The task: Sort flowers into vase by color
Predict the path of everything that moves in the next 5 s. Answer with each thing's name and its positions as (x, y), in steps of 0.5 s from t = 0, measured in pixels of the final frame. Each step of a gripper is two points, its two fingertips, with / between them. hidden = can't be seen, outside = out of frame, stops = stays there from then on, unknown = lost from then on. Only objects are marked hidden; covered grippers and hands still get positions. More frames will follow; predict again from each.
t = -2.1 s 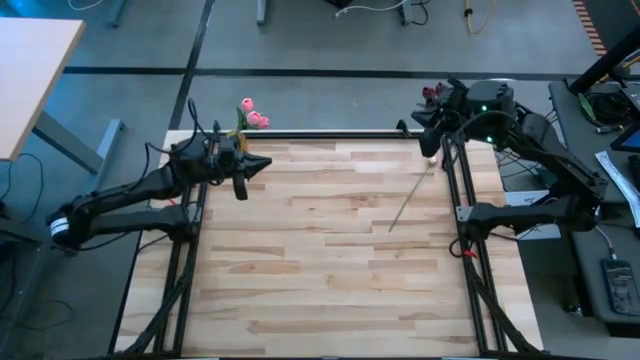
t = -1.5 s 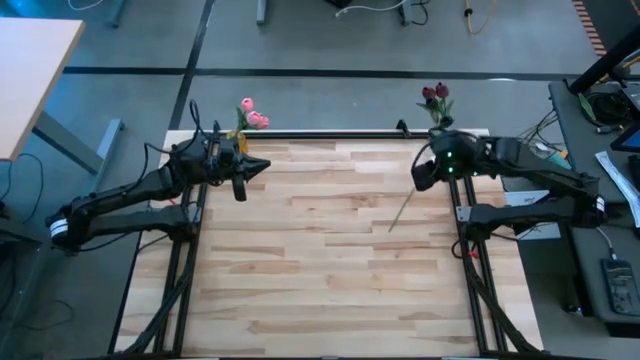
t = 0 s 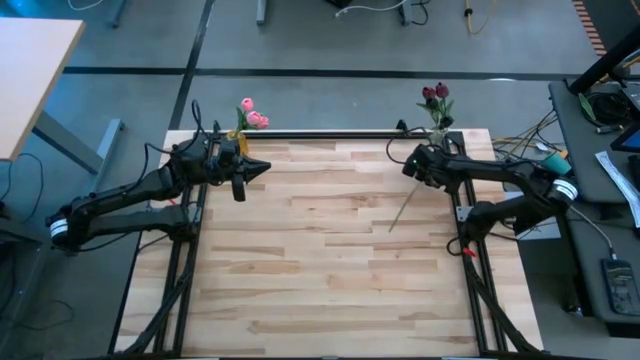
pink tulip with long stem: (414, 192) (395, 185) (376, 179) (335, 159) (306, 155) (305, 153) (305, 153) (305, 152) (287, 139) (256, 123) (225, 111)
robot's left gripper: (271, 166)/(271, 166) (271, 166)/(271, 166) (273, 170)/(273, 170) (280, 162)/(280, 162) (290, 150)/(289, 152) (302, 148)/(300, 152) (305, 145)/(303, 149) (305, 146)/(305, 146) (295, 139)/(295, 139) (237, 116)/(237, 116) (213, 109)/(213, 109)
robot's right gripper: (422, 173)/(426, 174) (415, 169)/(415, 169) (369, 159)/(370, 159) (327, 142)/(327, 142) (296, 138)/(296, 138) (296, 135)/(296, 135) (295, 135)/(296, 135) (295, 136)/(296, 135) (300, 138)/(305, 129) (317, 130)/(318, 129) (317, 130)/(317, 130)

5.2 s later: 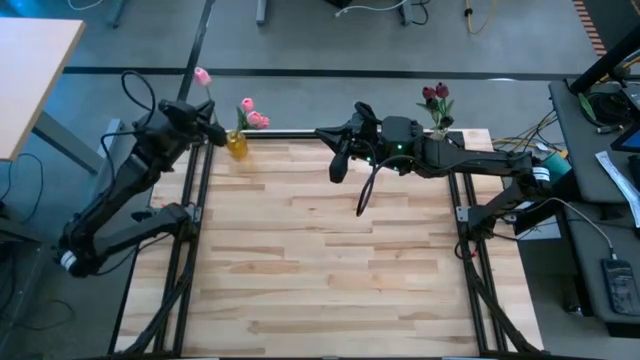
pink tulip with long stem: (213, 106) (216, 103) (219, 101) (223, 108) (235, 126) (237, 132) stops
robot's left gripper: (214, 103)/(214, 103) (216, 97)/(216, 97) (222, 97)/(222, 97) (223, 105)/(223, 105) (226, 107)/(231, 108) (229, 123)/(232, 126) (257, 147)/(257, 147) (281, 164)/(281, 164) (282, 184)/(282, 184) (272, 201)/(272, 201) (258, 202)/(258, 202)
robot's right gripper: (317, 130)/(317, 130) (317, 130)/(317, 130) (316, 130)/(317, 130) (317, 130)/(317, 130) (318, 127)/(318, 127) (327, 128)/(327, 128) (349, 149)/(349, 149) (385, 170)/(385, 170) (404, 179)/(404, 179) (410, 190)/(410, 190) (407, 194)/(407, 194)

